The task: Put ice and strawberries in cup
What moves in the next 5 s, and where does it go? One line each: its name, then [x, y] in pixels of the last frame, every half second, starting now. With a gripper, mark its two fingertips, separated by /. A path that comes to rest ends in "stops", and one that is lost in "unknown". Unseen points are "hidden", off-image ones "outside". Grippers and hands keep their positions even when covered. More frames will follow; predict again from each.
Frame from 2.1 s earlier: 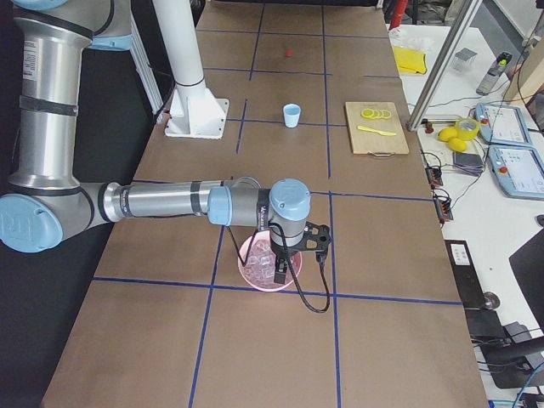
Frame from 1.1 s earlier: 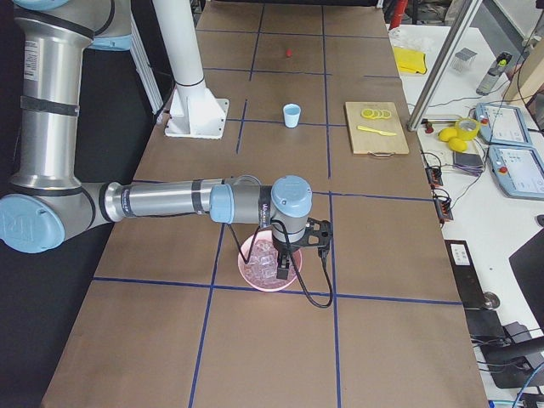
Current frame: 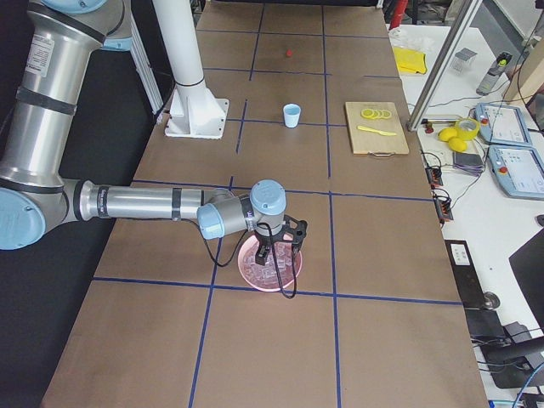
clear ice cube: [262, 267] [262, 267] [262, 267] [262, 267] [262, 267] [262, 267] [262, 267] [263, 263] [269, 243] [275, 223] hidden
left gripper: [259, 263]/[266, 257] [258, 265]/[265, 258] [256, 267]/[263, 260] [255, 268]/[263, 261] [256, 268]/[264, 262] [257, 269]/[264, 263] [258, 269]/[264, 264] [259, 264]/[266, 260] [265, 244]/[272, 241] [272, 224]/[278, 221] [283, 170]/[290, 167]

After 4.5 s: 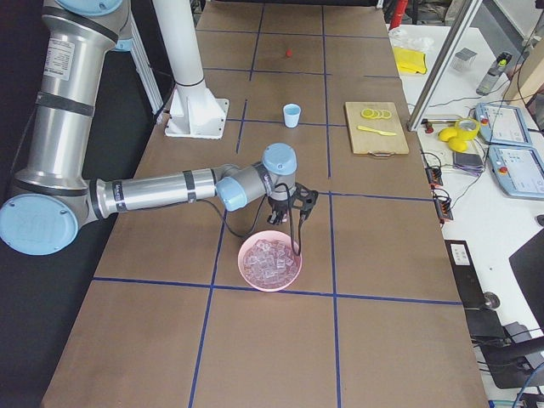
left gripper: [272, 224]/[279, 220] [284, 168]/[290, 165] [296, 113]/[302, 110] [293, 112]/[299, 110] [291, 111]/[297, 109] [291, 116]/[297, 114] [302, 147]/[306, 143] [306, 191]/[308, 186] [297, 231]/[298, 225] [284, 263]/[285, 254] [283, 270]/[283, 262]

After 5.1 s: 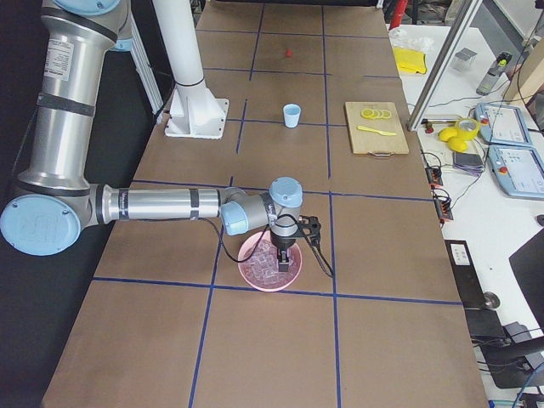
clear ice cube: [283, 263] [283, 263] [283, 263] [283, 263] [284, 259] [286, 231] [291, 180] [291, 144] [289, 125] [287, 105] hidden
left gripper: [283, 271]/[283, 263] [282, 269]/[282, 260] [282, 268]/[282, 260] [282, 266]/[282, 261] [283, 261]/[283, 256] [286, 234]/[287, 229] [289, 183]/[292, 179] [289, 146]/[293, 143] [286, 126]/[291, 124] [283, 106]/[289, 105] [283, 107]/[290, 106]

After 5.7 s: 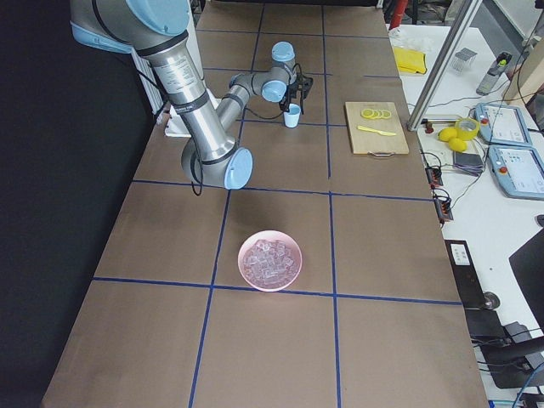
left gripper: [284, 110]/[292, 109] [289, 124]/[295, 122] [294, 138]/[298, 134] [290, 182]/[292, 176] [283, 229]/[283, 223] [279, 263]/[277, 256] [277, 279]/[275, 272] stops

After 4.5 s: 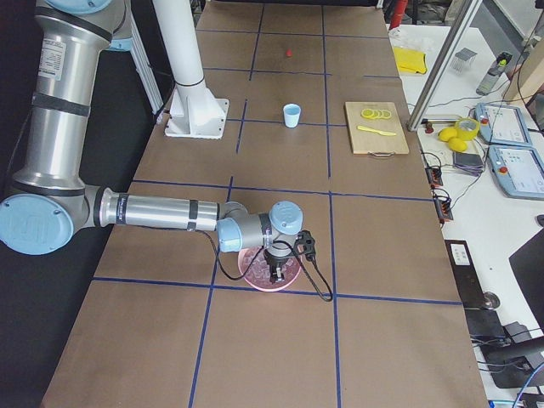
clear ice cube: [277, 280] [278, 277] [279, 275] [288, 242] [300, 197] [298, 128] [291, 107] [289, 103] hidden hidden hidden
left gripper: [278, 282]/[275, 277] [279, 280]/[276, 275] [279, 278]/[277, 273] [289, 244]/[287, 239] [300, 199]/[301, 194] [297, 129]/[301, 126] [289, 108]/[295, 106] [287, 104]/[293, 103] [291, 109]/[297, 107] [295, 115]/[301, 112] [299, 124]/[305, 120]

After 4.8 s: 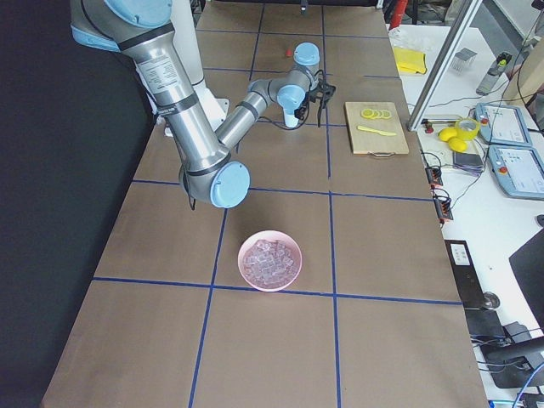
red strawberry: [289, 53] [289, 53] [289, 53] [289, 53] [289, 53] [289, 53] [289, 53] [289, 52] [290, 55] [292, 62] [293, 69]
left gripper: [298, 118]/[303, 115] [302, 133]/[306, 129] [304, 144]/[309, 140] [304, 145]/[309, 140] [304, 145]/[309, 141] [304, 145]/[309, 141] [304, 145]/[309, 141] [304, 145]/[308, 141] [303, 150]/[307, 145] [302, 162]/[306, 158] [302, 173]/[304, 168]
right gripper: [303, 14]/[303, 11] [296, 30]/[296, 26] [290, 43]/[291, 38] [289, 49]/[290, 44] [287, 55]/[288, 50] [287, 56]/[288, 51] [287, 56]/[289, 52] [288, 55]/[289, 51] [289, 57]/[290, 54] [291, 65]/[292, 61] [293, 71]/[294, 67]

